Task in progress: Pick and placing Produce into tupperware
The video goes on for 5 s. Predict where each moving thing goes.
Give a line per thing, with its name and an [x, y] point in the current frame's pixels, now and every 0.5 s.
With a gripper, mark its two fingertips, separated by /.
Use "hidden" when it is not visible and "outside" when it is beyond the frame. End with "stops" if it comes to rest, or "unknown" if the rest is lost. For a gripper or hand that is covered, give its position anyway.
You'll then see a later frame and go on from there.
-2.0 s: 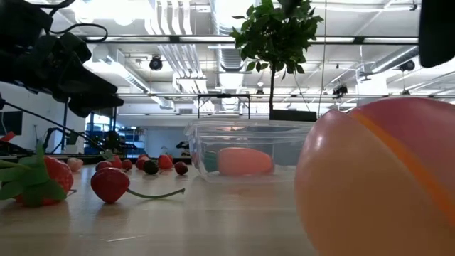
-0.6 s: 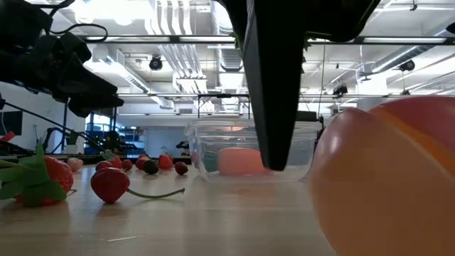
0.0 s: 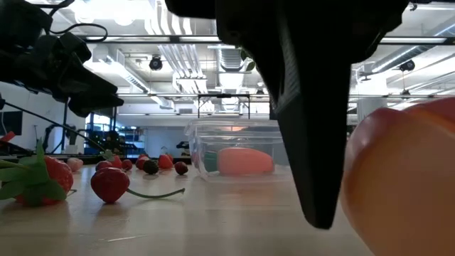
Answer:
peach: [425, 185] [437, 181] [316, 90] [249, 94] [219, 159] stops
robot's left gripper: [120, 107]/[115, 97] [120, 107]/[115, 97] [120, 107]/[115, 97] [120, 107]/[115, 97] [120, 107]/[115, 97] [120, 107]/[115, 97] [120, 107]/[115, 97] [120, 107]/[115, 97] [129, 82]/[126, 64] [106, 91]/[93, 77] [88, 98]/[72, 75]
robot's right gripper: [331, 177]/outside [358, 180]/outside [246, 49]/[306, 67] [227, 88]/[264, 90] [235, 57]/[276, 65] outside outside outside outside outside/[327, 16] outside/[327, 34]

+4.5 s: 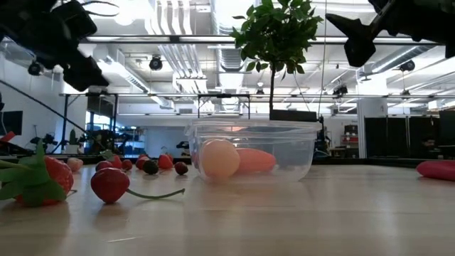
robot's left gripper: [106, 91]/[93, 77] [88, 98]/[72, 75] [81, 80]/[65, 71] [59, 76]/[27, 57] [44, 95]/outside outside outside outside outside outside outside
robot's right gripper: outside/[327, 16] outside/[327, 34] [361, 16]/[336, 55] [365, 0]/[339, 40] outside/[341, 40] outside/[341, 40] outside/[340, 40] outside/[340, 38] [379, 42]/[354, 72] [381, 48]/[357, 78] [381, 49]/[357, 78]

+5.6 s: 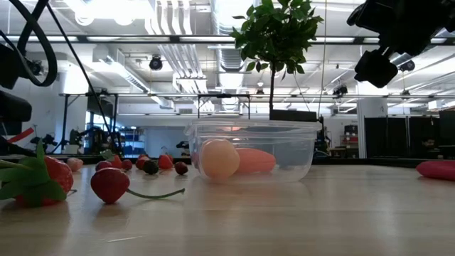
robot's left gripper: outside outside outside outside outside outside [152, 76]/[149, 73] [212, 109]/[212, 104] [111, 61]/[84, 45] [14, 114]/outside outside
robot's right gripper: [379, 47]/[357, 77] [361, 7]/[337, 40] [365, 10]/[339, 43] [370, 21]/[346, 53] stops

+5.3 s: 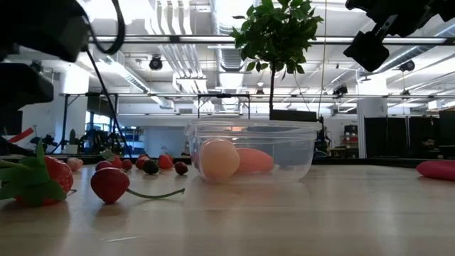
robot's left gripper: outside outside outside [128, 72]/[121, 66] [229, 98]/[229, 94] [233, 93]/[235, 86] [147, 89]/[123, 71] [150, 86]/[119, 65] [143, 146]/[119, 141] [146, 145]/[127, 131] [140, 147]/[118, 133]

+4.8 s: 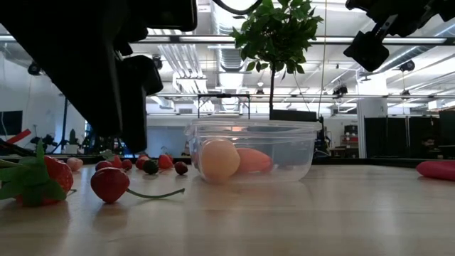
red cherry with green stem: [110, 185] [110, 185] [129, 174] [148, 163] [180, 158] [231, 163] [282, 167] stops
strawberry with green leaves: [40, 181] [40, 181] [40, 181] [40, 181] [40, 181] [40, 181] [40, 181] [40, 181] [40, 181] [45, 182] [61, 176]
robot's left gripper: [141, 145]/[119, 130] [132, 185]/[108, 187] [122, 186]/[103, 194] [130, 183]/[122, 186] [191, 108]/[192, 108] [237, 109]/[245, 102] [132, 53]/[109, 20] [73, 118]/[50, 100] [65, 151]/[35, 145] [63, 173]/[32, 178] [73, 175]/[52, 181]

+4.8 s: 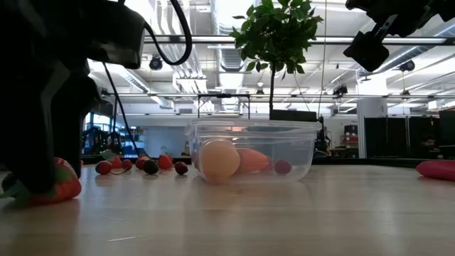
strawberry with green leaves: [48, 182] [80, 166] [149, 135] [263, 110] [286, 166] stops
dark red cherry: [26, 183] [26, 183] [26, 183] [26, 183] [26, 183] [26, 183] [26, 183] [26, 183] [26, 183] [64, 166] [112, 146]
robot's left gripper: [73, 175]/[48, 182] [71, 176]/[58, 179] [178, 117]/[178, 113] [248, 110]/[254, 107] [149, 113]/[165, 101] [10, 123]/[66, 118] outside/[52, 168] [9, 184]/[51, 183] [14, 185]/[50, 183] [18, 189]/[44, 187] [93, 164]/[111, 161]

